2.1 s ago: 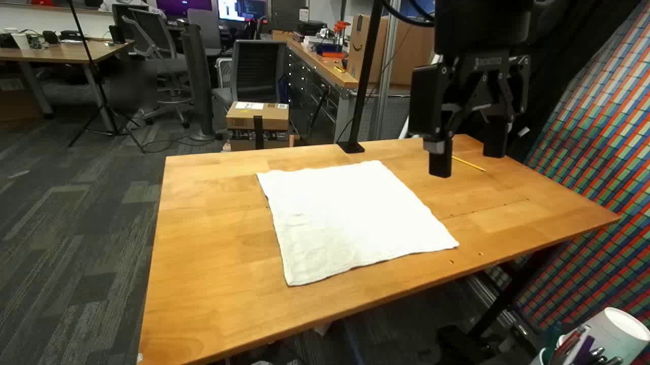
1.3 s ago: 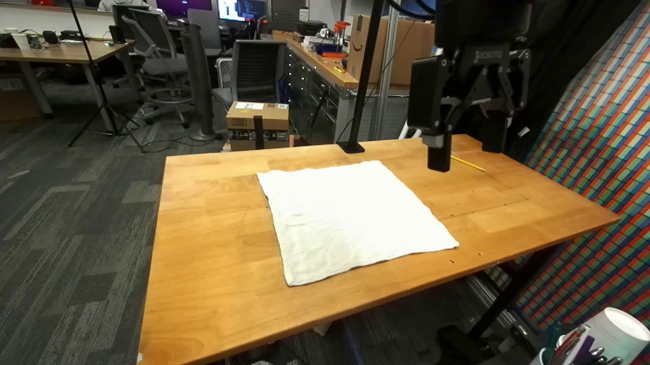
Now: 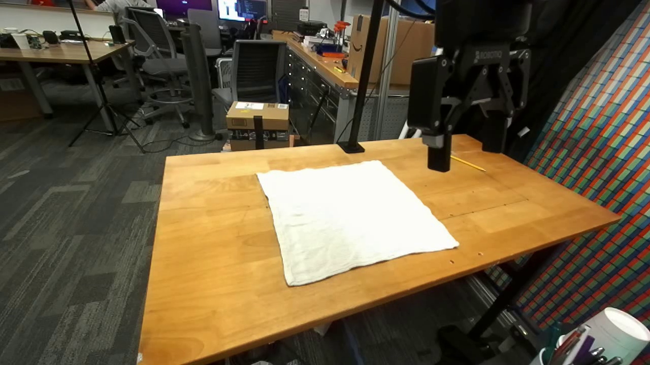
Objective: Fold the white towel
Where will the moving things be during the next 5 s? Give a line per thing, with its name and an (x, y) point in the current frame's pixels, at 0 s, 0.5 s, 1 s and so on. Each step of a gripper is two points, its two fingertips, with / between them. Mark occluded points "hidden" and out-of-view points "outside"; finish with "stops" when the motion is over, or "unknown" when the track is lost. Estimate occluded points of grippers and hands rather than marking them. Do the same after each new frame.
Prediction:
gripper: (491, 150)/(441, 168) (491, 150)/(441, 168) (489, 153)/(440, 172) (453, 146)/(415, 170) (468, 149)/(436, 168) (499, 171)/(470, 185) (491, 176)/(459, 191) (489, 196)/(455, 207) (476, 194)/(440, 201) (465, 195)/(429, 200) (476, 230)/(439, 232)

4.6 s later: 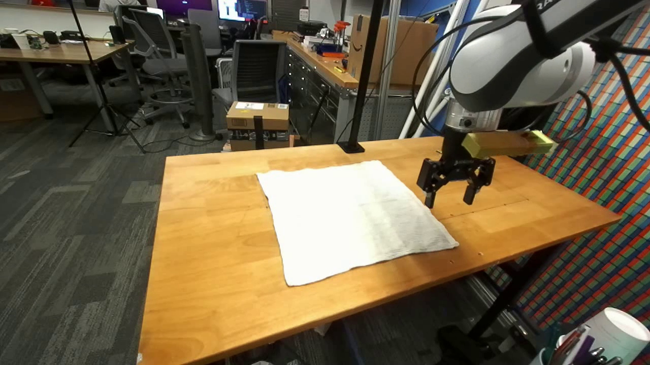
white towel: (348, 218) (348, 218) (348, 218) (348, 218) (348, 218) (348, 218) (348, 217) (345, 214) (337, 213) (327, 213) (323, 212)
gripper: (466, 202)/(431, 207) (477, 234)/(439, 235) (472, 228)/(435, 229) (463, 228)/(427, 230) (457, 237)/(424, 239) (446, 235)/(433, 237) (441, 230)/(440, 230) (437, 195)/(436, 195) (419, 165)/(419, 165) (375, 155)/(374, 155) (353, 155)/(352, 155)

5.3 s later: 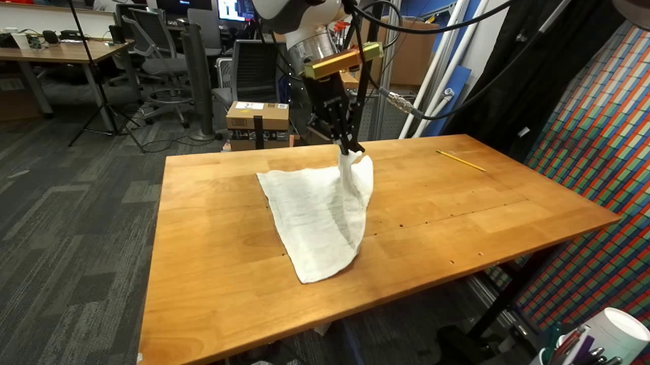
white towel: (322, 212) (318, 210) (314, 206) (310, 203) (306, 199) stops
gripper: (349, 153)/(349, 153) (338, 143)/(338, 143) (316, 141)/(316, 141) (304, 131)/(303, 131) (300, 152)/(299, 152) (294, 161)/(293, 161) (271, 154)/(271, 154) (274, 168)/(274, 168) (290, 164)/(281, 165) (317, 139)/(288, 144) (338, 107)/(303, 111)

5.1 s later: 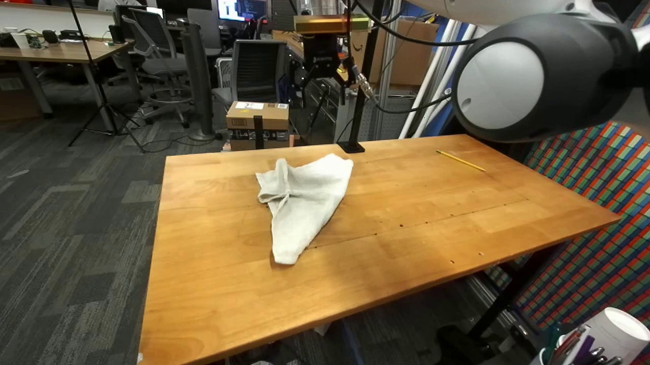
gripper: (343, 105)/(308, 108) (371, 103)/(338, 104) (382, 110)/(351, 111) (377, 127)/(347, 129) (371, 147)/(342, 150) (365, 154)/(336, 158) (358, 156)/(329, 157) (363, 153)/(334, 153) (356, 162)/(329, 163) (356, 171)/(331, 173) (348, 173)/(338, 173)

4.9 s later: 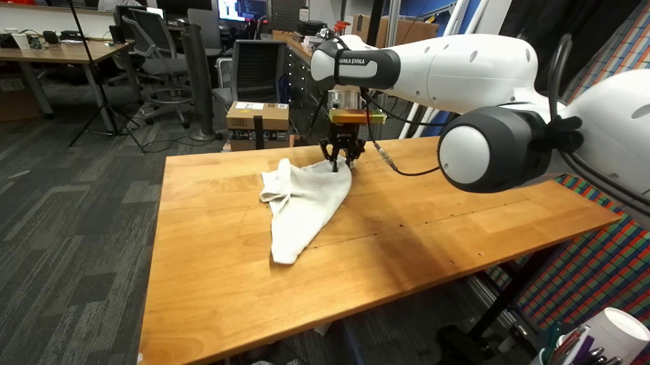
white towel: (305, 202) (311, 195) (321, 182) (316, 169) (313, 165) (311, 164) (312, 166) (313, 171) (314, 176) (313, 180) (313, 185)
gripper: (349, 173)/(337, 174) (347, 166)/(346, 166) (342, 131)/(340, 131) (323, 106)/(322, 106) (315, 103)/(313, 103) (309, 101)/(308, 101) (314, 106)/(312, 106) (321, 116)/(320, 116) (319, 130)/(318, 131) (313, 145)/(311, 145) (298, 160)/(297, 159)

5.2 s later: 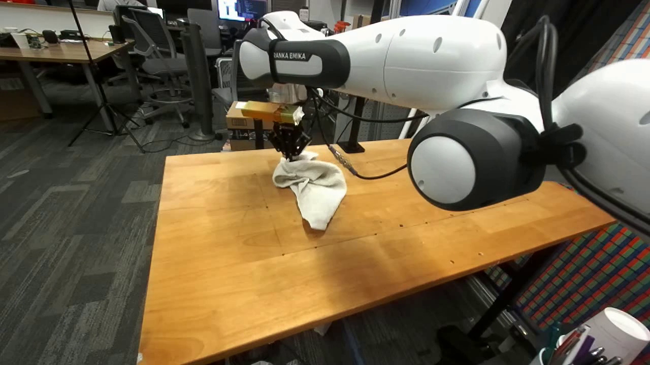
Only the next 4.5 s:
gripper: (294, 166)/(293, 166) (290, 174)/(284, 173) (294, 175)/(273, 169) (298, 169)/(272, 164) (297, 157)/(270, 152) (297, 146)/(269, 141) (297, 143)/(267, 139) (289, 149)/(258, 145) (282, 153)/(253, 146) (282, 153)/(258, 144)

